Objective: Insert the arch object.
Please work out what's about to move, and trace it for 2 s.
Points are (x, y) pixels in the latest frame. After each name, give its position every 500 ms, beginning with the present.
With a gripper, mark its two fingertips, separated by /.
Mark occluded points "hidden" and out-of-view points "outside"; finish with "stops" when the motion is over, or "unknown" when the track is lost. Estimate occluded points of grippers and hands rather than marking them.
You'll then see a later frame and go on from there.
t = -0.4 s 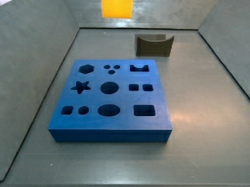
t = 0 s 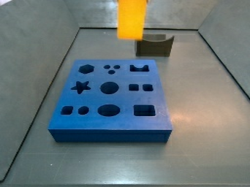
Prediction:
yellow arch block: (132, 19) (138, 37) (138, 46) (140, 51) (143, 55)
blue board with shaped holes: (111, 102) (111, 102) (111, 102) (112, 99) (114, 97)
robot gripper: (117, 2)/(148, 4) (125, 34)/(151, 36) (126, 43)/(150, 46) (129, 49)/(152, 52) (132, 55)/(154, 57)

